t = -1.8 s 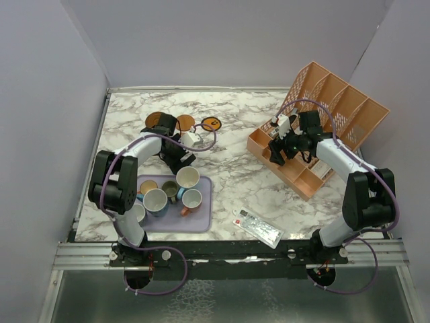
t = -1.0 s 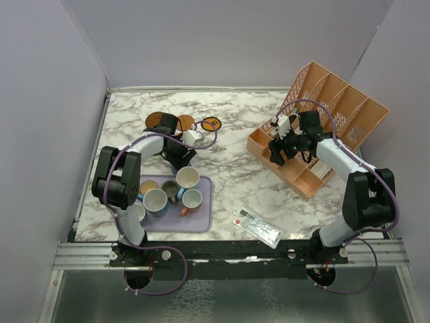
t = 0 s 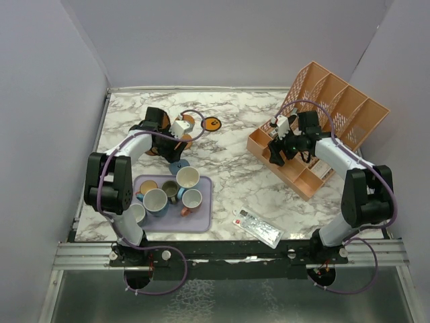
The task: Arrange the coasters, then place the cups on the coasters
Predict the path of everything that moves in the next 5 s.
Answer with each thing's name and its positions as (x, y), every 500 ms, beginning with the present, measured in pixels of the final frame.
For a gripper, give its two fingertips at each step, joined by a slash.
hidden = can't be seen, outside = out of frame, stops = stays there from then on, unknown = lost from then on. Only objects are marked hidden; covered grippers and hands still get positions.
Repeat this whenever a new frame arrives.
blue round coaster: (179, 166) (179, 166) (181, 166) (195, 160) (208, 155) (215, 153) (215, 153) hidden hidden hidden (211, 145)
robot's left gripper: (171, 151)/(180, 160) (162, 163)/(169, 173) (168, 164)/(173, 172) (184, 160)/(187, 165) (200, 153)/(203, 158) (203, 149)/(206, 154) (210, 151)/(216, 162) (216, 153)/(220, 164) (212, 149)/(217, 157) (211, 144)/(217, 153) (208, 137)/(216, 151)

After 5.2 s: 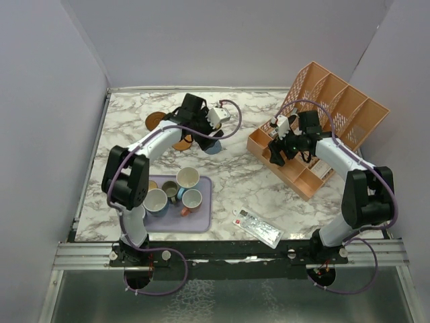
light blue mug: (187, 180) (187, 180) (187, 180) (187, 180) (187, 180) (187, 180) (187, 180) (188, 180) (189, 180) (179, 155) (163, 128)
robot's left gripper: (204, 130)/(213, 145) (174, 134)/(189, 152) (174, 157)/(186, 170) (177, 167)/(186, 175) (177, 165)/(185, 174) (177, 167)/(185, 176) (180, 172)/(185, 176) (182, 171)/(185, 173) (185, 172)/(186, 173) (183, 145)/(184, 146) (160, 115)/(161, 117)
robot's right gripper: (270, 161)/(280, 149) (271, 156)/(282, 144) stops

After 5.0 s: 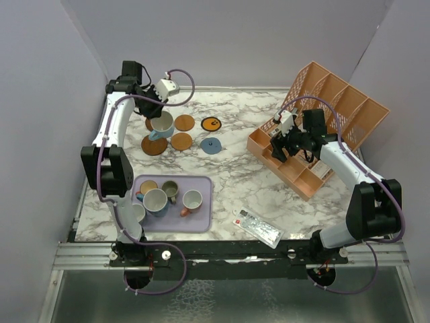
light blue mug: (161, 126) (154, 113) (156, 116) (154, 115) stops
robot's left gripper: (159, 114)/(160, 115) (151, 102)/(152, 103) (152, 106)/(153, 107) (150, 105)/(151, 106) (150, 105)/(151, 106) (148, 101)/(153, 108) (143, 91)/(157, 104) (136, 105)/(152, 118) (133, 113)/(151, 125) (128, 110)/(146, 121) (129, 114)/(147, 125)

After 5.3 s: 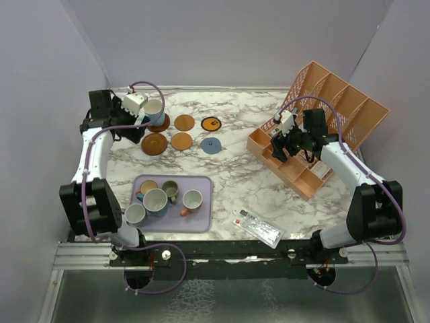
large blue patterned mug: (155, 203) (155, 203) (155, 203) (155, 203) (155, 203) (155, 202) (155, 200) (155, 199) (157, 172) (150, 146) (150, 140)
robot's left gripper: (125, 121)/(144, 134) (130, 157)/(146, 172) (140, 182)/(149, 196) (151, 178)/(156, 192) (160, 183)/(161, 194) (161, 190)/(160, 195) (161, 193)/(160, 195) (159, 185)/(159, 187) (158, 157)/(159, 159) (146, 135)/(147, 136) (143, 131)/(144, 131)

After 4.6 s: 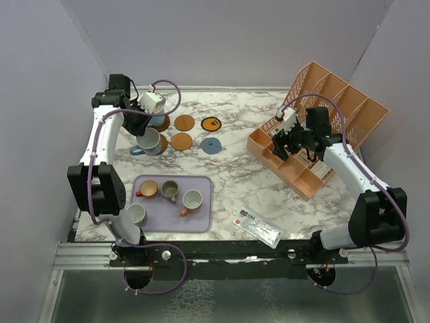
robot's left gripper: (143, 133)/(144, 134) (142, 129)/(143, 130) (141, 127)/(142, 128) (142, 126)/(143, 127) (142, 125)/(143, 126) (143, 128)/(144, 129) (139, 121)/(146, 127) (127, 127)/(143, 140) (128, 183)/(140, 201) (133, 198)/(139, 213) (138, 206)/(139, 210)
robot's right gripper: (273, 152)/(285, 139) (273, 151)/(285, 138) (280, 139)/(295, 127) (280, 139)/(295, 127) (280, 139)/(295, 127) (280, 139)/(295, 127) (280, 139)/(295, 127) stops

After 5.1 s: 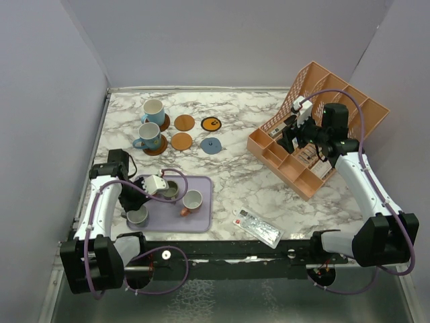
small grey mug: (137, 216) (133, 201) (132, 168) (149, 137) (174, 110) (183, 106) (182, 112) (182, 115) stops
robot's left gripper: (138, 206)/(139, 209) (131, 196)/(131, 197) (132, 158)/(132, 160) (146, 132)/(147, 132) (167, 105)/(168, 106) (176, 102)/(177, 103) (177, 108)/(178, 109) (176, 111)/(177, 111) (176, 113)/(177, 114) (175, 112)/(178, 114) (174, 108)/(179, 111)

